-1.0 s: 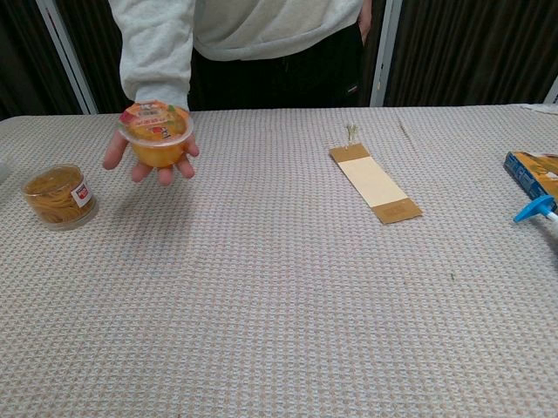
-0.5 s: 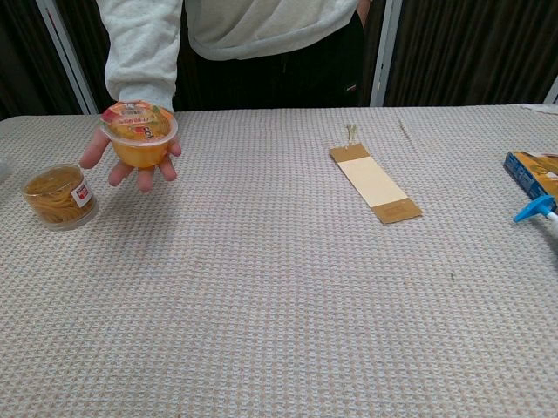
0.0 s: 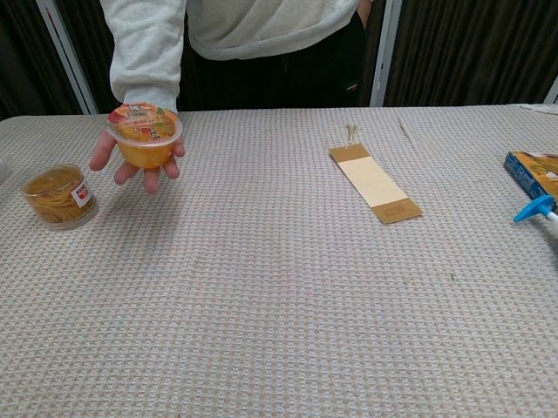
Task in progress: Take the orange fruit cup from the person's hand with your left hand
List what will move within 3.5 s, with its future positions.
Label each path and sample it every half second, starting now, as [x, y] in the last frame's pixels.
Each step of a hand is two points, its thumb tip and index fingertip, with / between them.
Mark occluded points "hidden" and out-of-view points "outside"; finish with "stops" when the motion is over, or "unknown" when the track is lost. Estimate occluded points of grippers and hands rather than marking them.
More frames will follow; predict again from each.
orange fruit cup: [145, 135] [145, 139] [143, 141] [150, 141] [162, 138] [135, 118] [60, 208] [80, 255]
robot hand: outside [58, 147]/[94, 69] [114, 156]/[141, 98] [141, 164]/[160, 116] [157, 161]/[173, 111] [128, 146]/[154, 85] [43, 242]/[91, 172] [52, 278]/[106, 190]
person's hand: [94, 168]/[119, 182] [97, 172]/[119, 186] [92, 176]/[117, 189] [95, 182]/[122, 194] [100, 189]/[132, 204] [98, 186]/[131, 201] [96, 181]/[128, 196] [96, 174]/[127, 189]

